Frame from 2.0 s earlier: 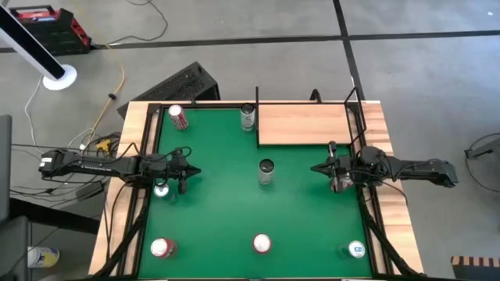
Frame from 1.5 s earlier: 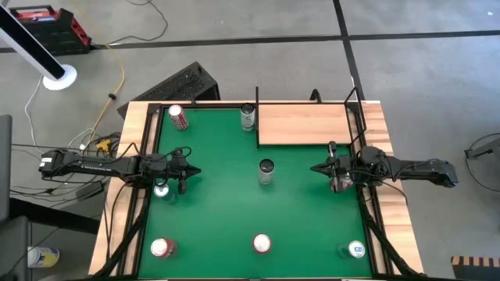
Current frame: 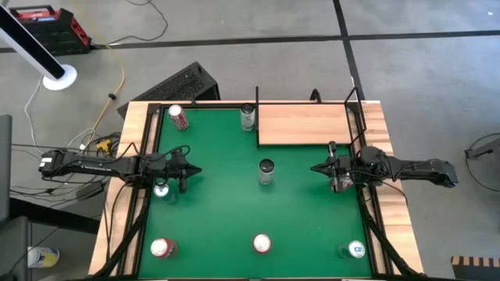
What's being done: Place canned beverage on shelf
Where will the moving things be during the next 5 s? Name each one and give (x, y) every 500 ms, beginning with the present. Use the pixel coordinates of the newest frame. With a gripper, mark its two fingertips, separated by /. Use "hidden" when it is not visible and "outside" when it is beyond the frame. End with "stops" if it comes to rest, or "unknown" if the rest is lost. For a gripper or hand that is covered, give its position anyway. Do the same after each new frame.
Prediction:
robot's left gripper: (202, 171)/(202, 171) (206, 161)/(206, 161) (214, 135)/(214, 135) (226, 135)/(226, 136) (224, 129)/(226, 138) (224, 131)/(226, 144) stops
robot's right gripper: (310, 169)/(310, 169) (313, 165)/(313, 164) (374, 141)/(374, 140) (331, 132)/(331, 131) (278, 141)/(278, 140) (322, 174)/(327, 167) (335, 177)/(343, 167) (341, 179)/(354, 173) (345, 178)/(358, 174) (342, 177)/(361, 173) (334, 179)/(353, 177)

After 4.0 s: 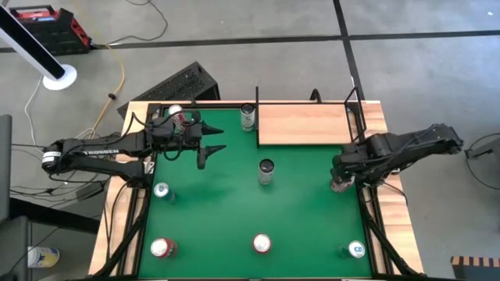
maroon soda can: (342, 181) (342, 181) (342, 181) (336, 173) (326, 157) (317, 123) (326, 115) (327, 112) (326, 113) (320, 115) (312, 118)
robot's right gripper: (345, 178)/(358, 174) (342, 177)/(361, 173) (334, 179)/(353, 177) (335, 180)/(351, 178) (323, 160)/(338, 159) (313, 120)/(328, 115) (320, 114)/(333, 108) (321, 112)/(335, 106) (319, 113)/(334, 107) (315, 112)/(330, 107) (305, 117)/(319, 111)

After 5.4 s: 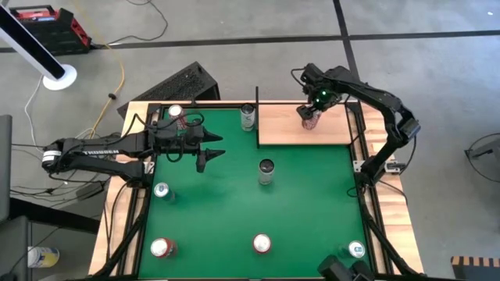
maroon soda can: (312, 118) (312, 118) (312, 118) (312, 118) (314, 115) (322, 112) (327, 109) (330, 107) (334, 105) stops
robot's right gripper: (305, 118)/(320, 111) (298, 104)/(313, 96) (297, 118)/(302, 114) (300, 117)/(301, 117) (306, 116)/(307, 115) (317, 114)/(317, 114) (321, 109)/(321, 109) (325, 107)/(325, 107) (329, 104)/(329, 104) (329, 103)/(330, 103) (319, 108)/(320, 107)

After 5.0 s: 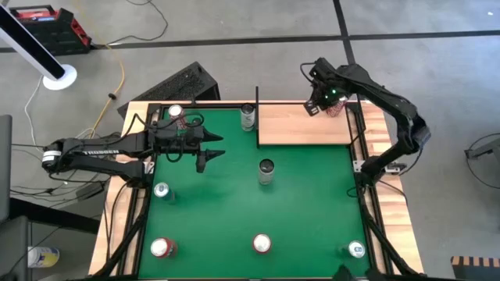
red soda can: (262, 244) (262, 244) (262, 244) (262, 244) (262, 244) (262, 244) (262, 244) (262, 244) (262, 244) (259, 238) (253, 215)
robot's left gripper: (224, 139)/(226, 151) (225, 148)/(224, 161) (225, 164)/(219, 177) (241, 194)/(237, 210) (269, 226)/(266, 243) (268, 233)/(261, 253) (268, 229)/(258, 251) (272, 233)/(262, 253) (273, 239)/(261, 257) (269, 237)/(258, 250) (262, 210)/(252, 225)
robot's right gripper: (319, 108)/(320, 107) (299, 142)/(301, 141) (278, 196)/(279, 195) (300, 225)/(300, 222) (317, 239)/(316, 236) (313, 236)/(313, 233) (309, 232)/(309, 229) (309, 229)/(308, 226) (307, 225)/(307, 222) (309, 227)/(309, 224) (303, 212)/(304, 209)

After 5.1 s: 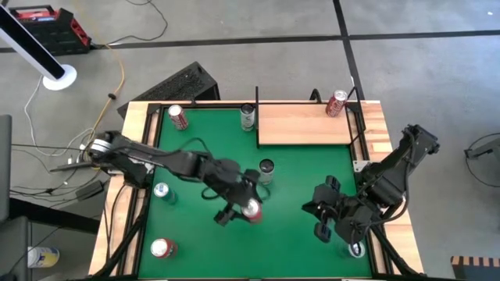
red soda can: (252, 210) (268, 158) (291, 131) (292, 124) (293, 118) (290, 117) stops
robot's left gripper: (262, 206)/(252, 222) (271, 146)/(271, 162) (301, 111)/(305, 125) (308, 105)/(313, 117) (298, 106)/(302, 117) (293, 106)/(298, 116) (292, 104)/(297, 116) (292, 104)/(298, 117) (295, 100)/(300, 114) (290, 85)/(294, 102) (253, 82)/(254, 96)
robot's right gripper: (303, 208)/(303, 206) (309, 173)/(310, 172) (337, 143)/(337, 143) (339, 138)/(339, 138) (332, 130)/(332, 129) (320, 132)/(321, 132) (316, 138)/(316, 138) (316, 138)/(317, 138) (314, 140)/(314, 139) (301, 134)/(302, 134) (272, 122)/(272, 122)

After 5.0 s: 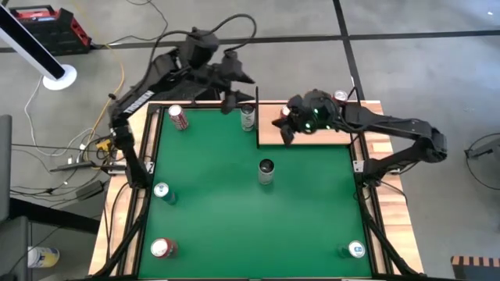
red soda can: (287, 119) (287, 119) (287, 119) (289, 117) (294, 112) (295, 111) (300, 109) (305, 106) (308, 105) (311, 104) (313, 103)
robot's left gripper: (253, 82)/(254, 96) (235, 100)/(235, 101) (230, 93)/(230, 93) stops
robot's right gripper: (272, 122)/(272, 122) (266, 117)/(267, 117) (277, 116)/(278, 115) (283, 116)/(283, 116) (284, 112)/(284, 112) (285, 106)/(286, 106) (294, 104)/(294, 104) (291, 100)/(291, 100) (296, 97)/(296, 97) (302, 97)/(302, 97) (307, 94)/(307, 94)

